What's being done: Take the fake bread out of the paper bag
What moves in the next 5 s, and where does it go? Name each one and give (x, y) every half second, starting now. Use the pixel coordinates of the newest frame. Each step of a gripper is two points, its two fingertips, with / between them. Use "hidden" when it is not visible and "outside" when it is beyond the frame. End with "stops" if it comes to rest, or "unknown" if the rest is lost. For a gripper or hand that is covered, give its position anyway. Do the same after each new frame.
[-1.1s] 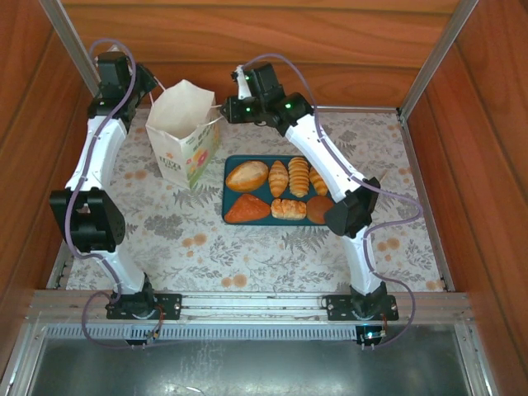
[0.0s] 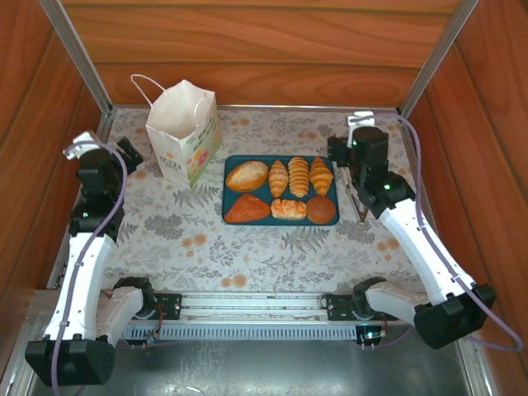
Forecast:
robot's left gripper: (95, 157)/(125, 139) (110, 198)/(139, 184) (121, 191)/(150, 183) (131, 184)/(159, 179) (129, 178)/(159, 173) stops
robot's right gripper: (335, 135)/(371, 133) (358, 189)/(388, 195) (343, 180)/(371, 182) (337, 177)/(364, 176) (333, 175)/(360, 173) (332, 178)/(359, 177) (341, 172)/(369, 176) (343, 172)/(370, 176) (343, 172)/(370, 176) (343, 172)/(370, 176) (338, 172)/(366, 175)

